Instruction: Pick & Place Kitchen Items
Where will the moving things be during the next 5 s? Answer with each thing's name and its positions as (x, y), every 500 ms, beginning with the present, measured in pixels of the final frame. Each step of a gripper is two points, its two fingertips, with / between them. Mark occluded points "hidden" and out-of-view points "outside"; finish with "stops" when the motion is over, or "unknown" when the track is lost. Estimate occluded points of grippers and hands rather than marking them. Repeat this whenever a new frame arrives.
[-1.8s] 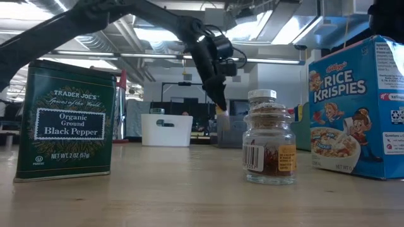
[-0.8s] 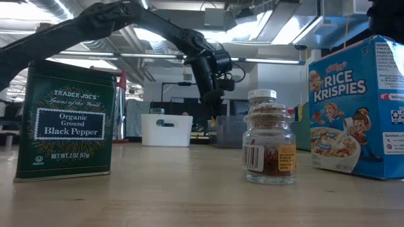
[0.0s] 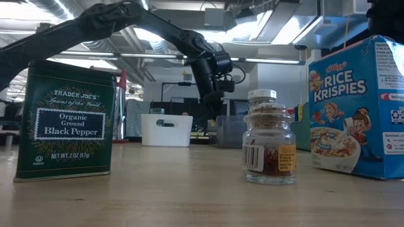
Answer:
robot's left gripper: (218, 125)/(220, 126) (217, 123)/(219, 124) (203, 102)/(205, 102) (212, 86)/(210, 75) (241, 69)/(235, 59) (241, 71)/(242, 65) (243, 85)/(244, 83) (245, 85)/(246, 81) (254, 94)/(256, 90) (259, 108)/(261, 104) (269, 112)/(271, 107)

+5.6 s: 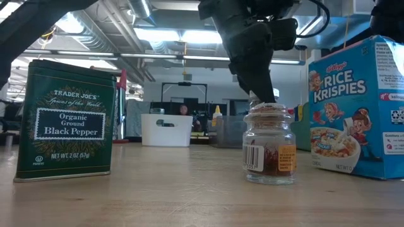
spice bottle with white cap: (263, 125) (249, 124) (234, 107) (217, 64) (194, 66) (183, 97) (178, 115) (178, 121) (175, 122) (171, 124) (172, 127)
robot's left gripper: (270, 111)/(271, 107) (262, 112)/(263, 110) (249, 96)/(249, 94) (224, 51)/(224, 47) (195, 60)/(200, 57) (185, 95)/(190, 94) (179, 111)/(183, 110) (178, 113)/(183, 113) (176, 113)/(181, 112) (175, 114)/(179, 112) (174, 121)/(178, 119)

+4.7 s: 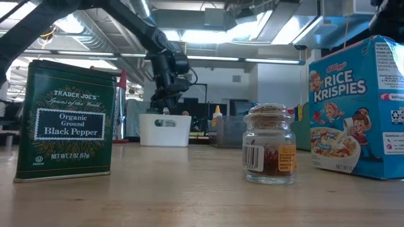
robot's left gripper: (170, 120)/(175, 119) (174, 121)/(178, 119) (176, 120)/(181, 119) (179, 118)/(182, 118) (178, 118)/(182, 118) (178, 118)/(183, 117) (178, 118)/(183, 117) (178, 117)/(183, 117) (177, 117)/(183, 117) (177, 94)/(183, 92) (162, 54)/(163, 47)

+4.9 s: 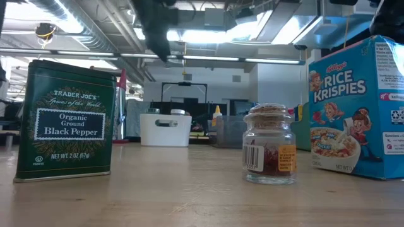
robot's left gripper: (166, 61)/(168, 56) (164, 45)/(163, 36) (165, 46)/(164, 34) (144, 59)/(142, 43) (124, 48)/(117, 28) (124, 44)/(113, 29) (103, 41)/(90, 26) (83, 29)/(70, 9) (63, 11)/outside outside/(16, 27) outside

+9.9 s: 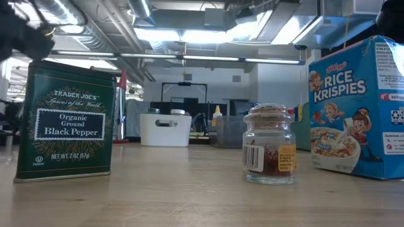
white and green tube: hidden hidden (112, 32) (167, 48) (200, 72) (211, 85) (220, 88) (222, 106) (221, 118) (217, 125) (215, 128)
robot's left gripper: outside (26, 37)/(31, 32) (110, 35)/(115, 30) (165, 51)/(168, 47) (202, 76)/(205, 73) (208, 89)/(211, 87) (219, 89)/(222, 86) (220, 105)/(223, 103) (217, 121)/(221, 119) (210, 126)/(214, 126) (209, 129)/(214, 129)

